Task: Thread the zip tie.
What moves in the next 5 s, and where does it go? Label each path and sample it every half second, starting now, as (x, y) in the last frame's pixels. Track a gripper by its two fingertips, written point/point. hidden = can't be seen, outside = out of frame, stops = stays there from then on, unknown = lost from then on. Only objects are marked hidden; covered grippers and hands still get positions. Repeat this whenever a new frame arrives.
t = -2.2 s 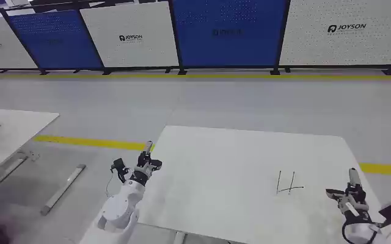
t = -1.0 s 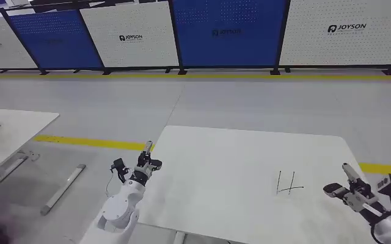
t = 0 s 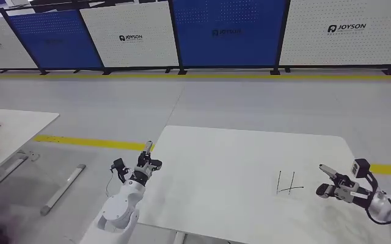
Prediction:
robot's right gripper: (320, 165)/(316, 189) (325, 173)/(322, 191) (321, 172)/(320, 192) (307, 174)/(311, 195) (300, 176)/(309, 196) (300, 170)/(308, 190) (296, 173)/(304, 192) (295, 174)/(303, 192) (296, 177)/(302, 190) (296, 180)/(301, 190) (297, 182)/(300, 188)

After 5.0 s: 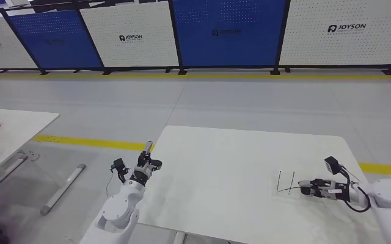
black zip tie: (291, 188) (296, 185) (298, 179) (281, 174) (263, 171) (259, 170) (253, 170) (248, 171) (243, 173) (235, 170) (231, 171)
robot's left gripper: (157, 159)/(149, 139) (157, 159)/(149, 139) (157, 159)/(149, 139) (157, 159)/(149, 139) (160, 158)/(152, 138) (196, 174)/(193, 155) (197, 176)/(195, 156) (216, 182)/(218, 163) (217, 184)/(220, 165) (225, 185)/(229, 166) (229, 178)/(231, 157)
robot's right gripper: (297, 182)/(300, 188) (302, 184)/(302, 184) (312, 174)/(312, 174) (285, 170)/(285, 170) (274, 168)/(274, 168) (266, 168)/(266, 169) (264, 168)/(264, 168) (253, 173)/(253, 173) (251, 170)/(251, 170) (243, 169)/(243, 169) (239, 170)/(239, 170)

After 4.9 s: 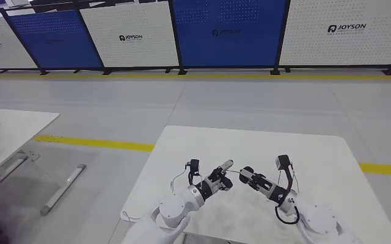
black zip tie: (231, 171) (231, 171) (231, 170) (231, 170) (231, 170) (231, 170) (230, 170) (228, 170) (227, 169) (218, 163) (216, 166)
robot's left gripper: (229, 179)/(232, 159) (230, 177)/(231, 157) (233, 171)/(233, 158) (230, 175)/(230, 156) (230, 172)/(230, 156) (234, 166)/(234, 165) (234, 167)/(234, 166) (231, 166)/(231, 166) (230, 165)/(230, 165) (221, 159)/(221, 159) (222, 163)/(222, 163)
robot's right gripper: (239, 170)/(239, 170) (239, 170)/(239, 170) (238, 171)/(238, 171) (239, 169)/(239, 169) (239, 169)/(239, 169) (239, 169)/(239, 169) (239, 170)/(239, 170) (244, 165)/(243, 175) (250, 164)/(247, 176) (250, 167)/(248, 180) (250, 167)/(248, 180)

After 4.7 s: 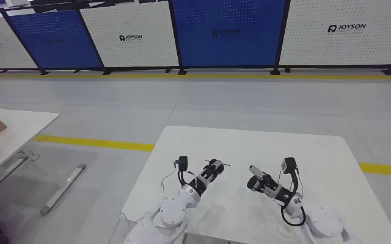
black zip tie: (218, 163) (215, 168) (215, 169) (215, 159) (211, 151) (204, 145) (207, 154) (211, 164) (213, 165) (212, 158) (210, 151)
robot's left gripper: (221, 159)/(221, 159) (220, 165)/(220, 165) (219, 165)/(219, 165) (217, 155)/(217, 154) (217, 151)/(217, 151) (207, 140)/(207, 140) (209, 147)/(209, 147) (216, 164)/(216, 164) (218, 166)/(218, 166) (210, 140)/(209, 140) (215, 148)/(215, 148)

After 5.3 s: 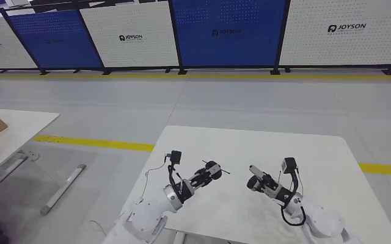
robot's left gripper: (221, 164)/(221, 164) (222, 175)/(223, 174) (222, 165)/(222, 165) stops
robot's right gripper: (250, 167)/(248, 180) (250, 167)/(248, 180) (250, 167)/(248, 180) (251, 167)/(253, 177) (261, 176)/(272, 185) (269, 179)/(286, 183) (273, 178)/(296, 181) (272, 173)/(300, 179) (268, 174)/(300, 179) (265, 176)/(295, 176) (264, 177)/(293, 180)

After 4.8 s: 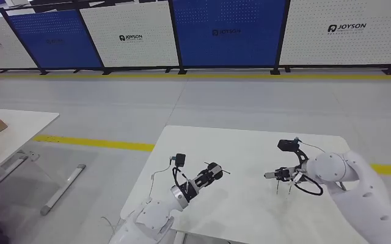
black zip tie: (279, 182) (279, 182) (279, 182) (279, 182) (279, 182) (279, 182) (280, 182) (285, 177) (292, 172) (287, 166) (285, 164)
robot's right gripper: (264, 176)/(293, 177) (267, 177)/(293, 180) (276, 183)/(290, 185) (275, 184)/(286, 185) (274, 183)/(283, 185) (273, 184)/(282, 185) (277, 184)/(278, 184) (280, 179)/(280, 179) (290, 172)/(290, 172) (282, 169)/(283, 169) (281, 162)/(282, 162)

